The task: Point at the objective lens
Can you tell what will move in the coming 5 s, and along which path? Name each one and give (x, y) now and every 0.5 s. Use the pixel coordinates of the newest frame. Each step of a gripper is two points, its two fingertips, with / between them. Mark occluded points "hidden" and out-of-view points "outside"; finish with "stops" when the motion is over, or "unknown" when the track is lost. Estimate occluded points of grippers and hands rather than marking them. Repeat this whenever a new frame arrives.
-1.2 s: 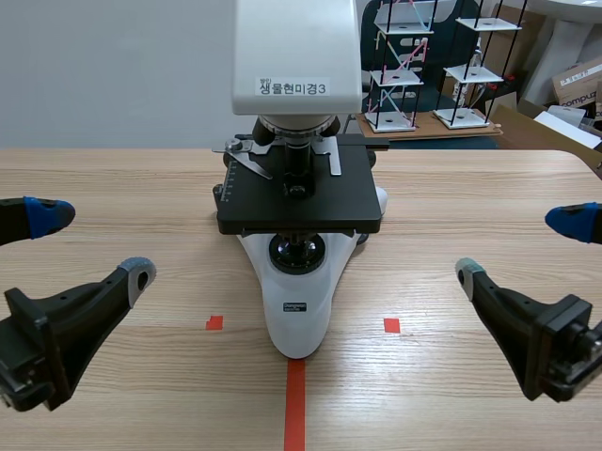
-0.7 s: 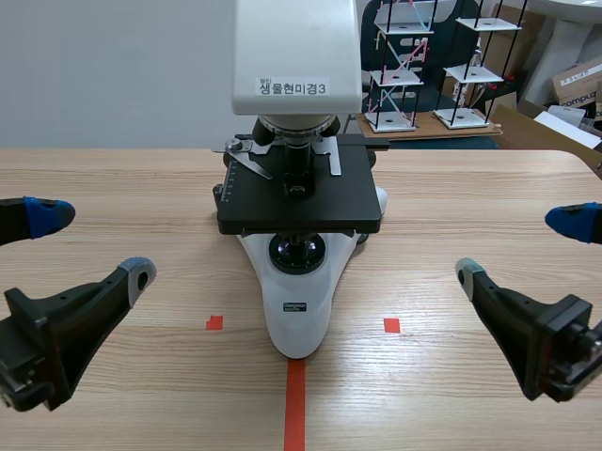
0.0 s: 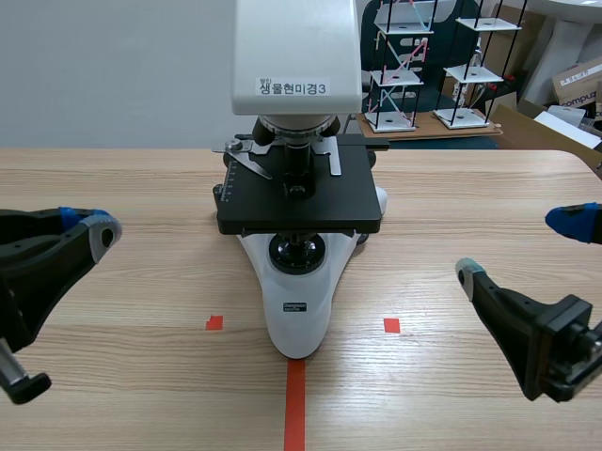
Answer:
robot's left gripper: (115, 220)/(116, 220) (168, 208)/(168, 208) (220, 188)/(220, 188) (250, 172)/(250, 172) (268, 175)/(268, 175) (277, 163)/(277, 163) stops

